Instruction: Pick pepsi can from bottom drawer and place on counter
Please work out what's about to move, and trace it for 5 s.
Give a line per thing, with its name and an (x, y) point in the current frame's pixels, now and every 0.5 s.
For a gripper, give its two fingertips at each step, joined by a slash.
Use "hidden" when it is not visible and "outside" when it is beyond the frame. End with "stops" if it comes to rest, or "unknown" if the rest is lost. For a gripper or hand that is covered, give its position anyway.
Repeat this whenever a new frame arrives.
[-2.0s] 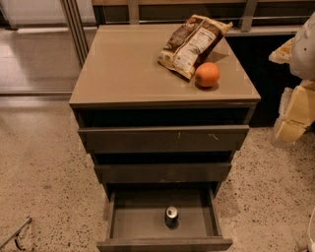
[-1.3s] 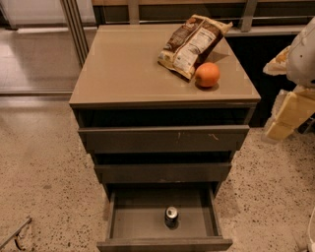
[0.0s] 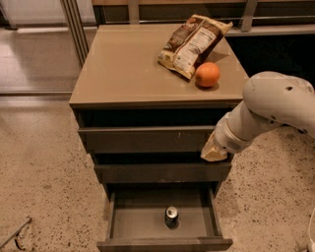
robot gripper with yellow fingers: (202, 157)/(203, 150) (203, 161)/(204, 155) (201, 175)/(201, 170) (197, 194)/(197, 189) (194, 209)/(193, 205) (191, 216)/(192, 212) (191, 220)/(191, 215) (188, 220)/(189, 215) (185, 220)/(186, 214) (182, 223)/(183, 211) (180, 233)/(182, 203)

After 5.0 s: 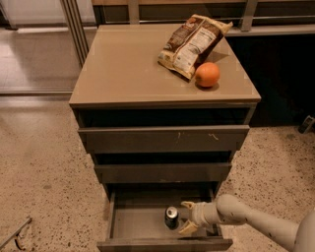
blue pepsi can: (171, 217) (171, 217) (171, 217) (171, 217) (171, 217) (171, 215) (171, 215) (170, 215) (170, 215) (171, 209) (172, 203)
robot gripper with yellow fingers: (180, 233)/(182, 203) (176, 236)/(181, 198) (171, 228)/(176, 200) (170, 228)/(174, 201) (168, 227)/(172, 201) (168, 222)/(172, 204) (168, 222)/(172, 204) (167, 222)/(171, 204) (167, 222)/(171, 204) (168, 217)/(171, 199) (169, 212)/(172, 194)

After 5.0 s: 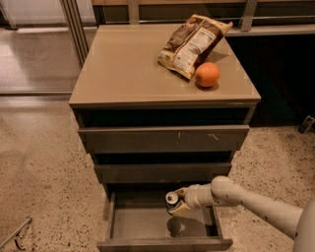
blue pepsi can: (172, 203) (173, 203) (175, 201) (176, 189) (178, 179) (179, 177) (181, 166) (183, 140) (184, 119) (185, 100) (185, 82)
robot gripper with yellow fingers: (169, 212)/(172, 194) (170, 212)/(173, 193) (172, 210)/(176, 190) (173, 200)/(176, 179) (174, 190)/(178, 168) (175, 188)/(179, 166) (176, 177)/(183, 155) (177, 151)/(186, 127) (177, 130)/(187, 106) (177, 111)/(188, 87) (177, 92)/(190, 68)

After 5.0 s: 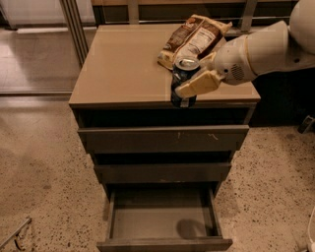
blue pepsi can: (185, 82) (182, 72) (179, 62) (175, 53) (166, 51) (156, 52) (149, 56) (150, 61) (151, 65) (151, 69) (151, 69)
robot gripper with yellow fingers: (177, 92)/(190, 68) (173, 81)/(186, 59) (170, 70)/(183, 51) (164, 61)/(178, 43) (155, 57)/(168, 42) (147, 57)/(159, 44) (140, 60)/(153, 47) (141, 65)/(153, 52) (142, 70)/(154, 56) (142, 73)/(154, 59) (142, 75)/(154, 60)

